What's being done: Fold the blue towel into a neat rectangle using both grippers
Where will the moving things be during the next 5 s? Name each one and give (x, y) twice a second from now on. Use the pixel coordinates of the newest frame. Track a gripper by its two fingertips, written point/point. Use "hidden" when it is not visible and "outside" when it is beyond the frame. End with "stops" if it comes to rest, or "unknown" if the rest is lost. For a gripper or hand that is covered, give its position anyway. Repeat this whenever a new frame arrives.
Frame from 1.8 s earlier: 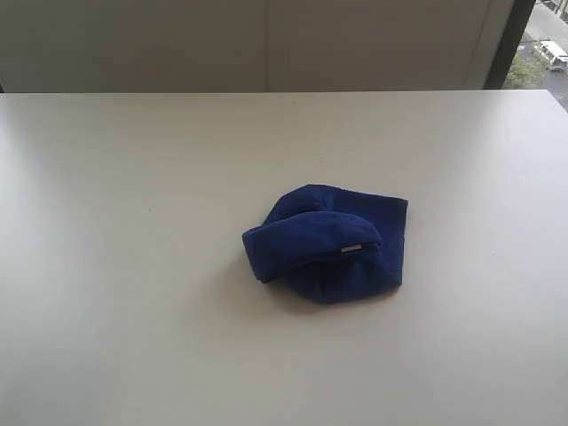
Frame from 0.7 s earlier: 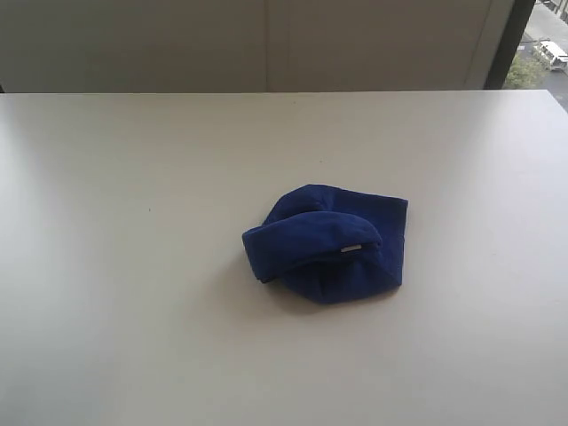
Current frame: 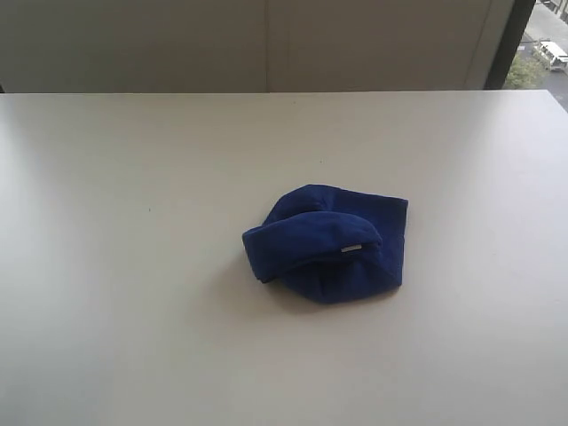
blue towel: (329, 243) (329, 243) (329, 243) (329, 243) (329, 243) (329, 243) (330, 242) (350, 166) (331, 117) (354, 105) (348, 118)
robot's right gripper: outside (473, 191)/(473, 191) (366, 226)/(392, 226) (373, 227)/(378, 227) (354, 215)/(379, 216) (360, 233)/(373, 233) (367, 218)/(368, 218) (368, 39)/(369, 39) outside outside outside

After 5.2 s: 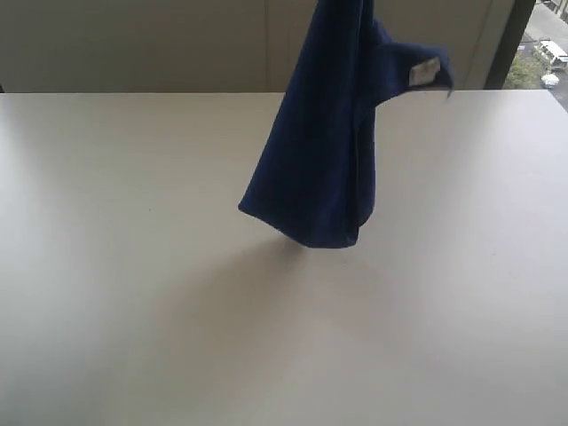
blue towel: (328, 126) (337, 156) (346, 186) (338, 229) (320, 246) (316, 248) (316, 248) (316, 248) (316, 248) (309, 238) (301, 228)
robot's right gripper: outside outside outside (268, 111)/(269, 111) (211, 115)/(249, 102) (312, 158)/(350, 150) (300, 191)/(336, 187) (319, 140)/(319, 140) (306, 181)/(330, 182) (319, 137)/(320, 137) (214, 80)/(215, 79)

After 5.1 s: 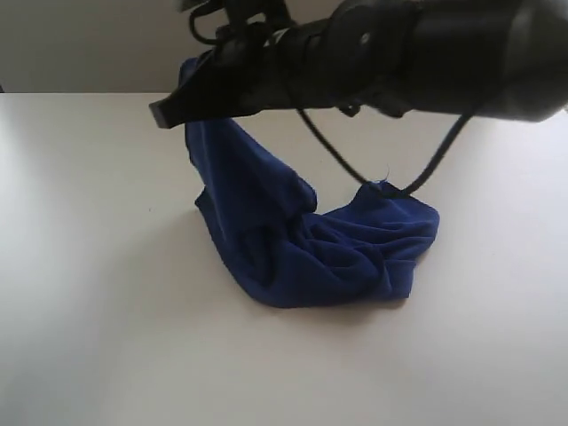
blue towel: (300, 225) (296, 248) (295, 248) (295, 248) (310, 251) (318, 254) (318, 254) (328, 255) (351, 261) (357, 270) (357, 270)
robot's right gripper: (190, 84)/(191, 84) (120, 165)/(157, 145) (332, 147)/(352, 142) (400, 199)/(406, 199) (451, 222)/(452, 222) (510, 235)/(512, 235) (424, 212)/(424, 212) (431, 231)/(431, 231) (518, 273)/(519, 273) (475, 208)/(476, 208) (424, 222)/(454, 219)

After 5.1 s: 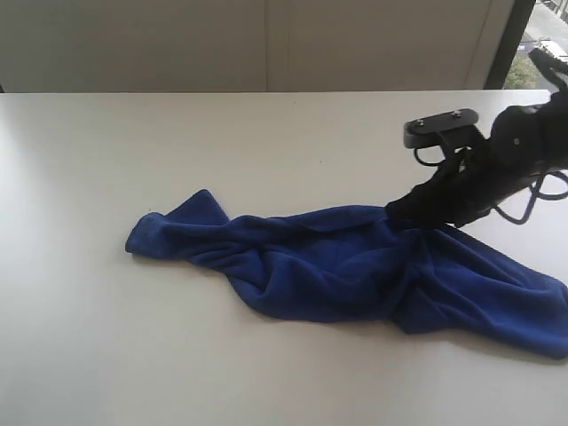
blue towel: (357, 270) (357, 270) (357, 270) (357, 270) (357, 270) (353, 258) (351, 249) (355, 251) stops
robot's right gripper: (411, 222)/(439, 216) (326, 221)/(350, 208) (309, 231)/(339, 212) (263, 188)/(290, 174) (217, 236)/(239, 217) (218, 115)/(220, 114) (276, 114)/(282, 113) (258, 122)/(281, 118) (170, 224)/(194, 210) (203, 237)/(212, 231) (172, 179)/(173, 178)

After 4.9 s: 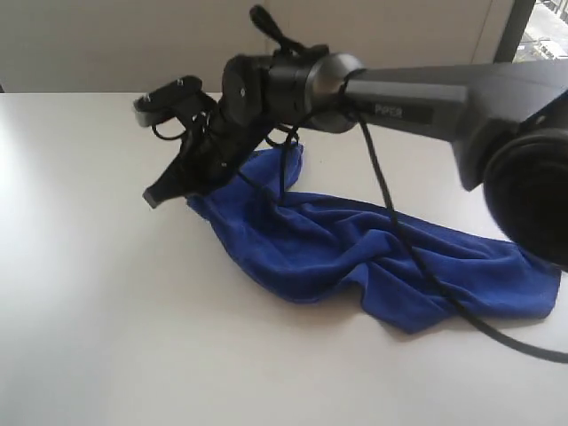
blue towel: (360, 248) (343, 256) (326, 264) (309, 272) (309, 272) (309, 272) (309, 272) (309, 272) (309, 272) (309, 272) (304, 269)
robot's left gripper: outside outside outside outside outside outside outside (77, 206)/(80, 205) (137, 219)/(154, 215) (145, 252)/(173, 247) (142, 227)/(146, 227)
robot's right gripper: (183, 189)/(185, 188) (153, 268)/(154, 266) (158, 231)/(188, 213) (305, 152)/(309, 152) (418, 176)/(421, 176) (498, 197)/(503, 198) (514, 231)/(521, 232) (526, 232)/(548, 235) (529, 233)/(551, 237) (533, 236)/(555, 239) (533, 236)/(555, 239)

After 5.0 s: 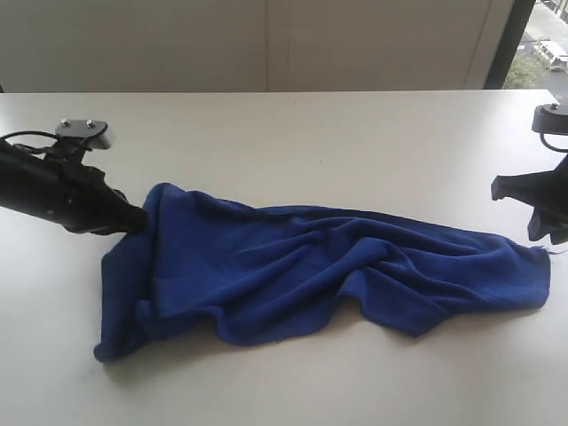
blue towel: (304, 269) (313, 271) (316, 272) (316, 272) (316, 272) (318, 271) (320, 273) stops
robot's left gripper: (142, 227)/(146, 227) (198, 231)/(201, 233) (184, 171)/(233, 216) (123, 227)/(169, 231) (158, 256)/(194, 254) (214, 208)/(216, 208) (253, 254)/(273, 262) (231, 238)/(254, 274) (234, 246)/(242, 295) (250, 235)/(259, 283) (252, 241)/(258, 275)

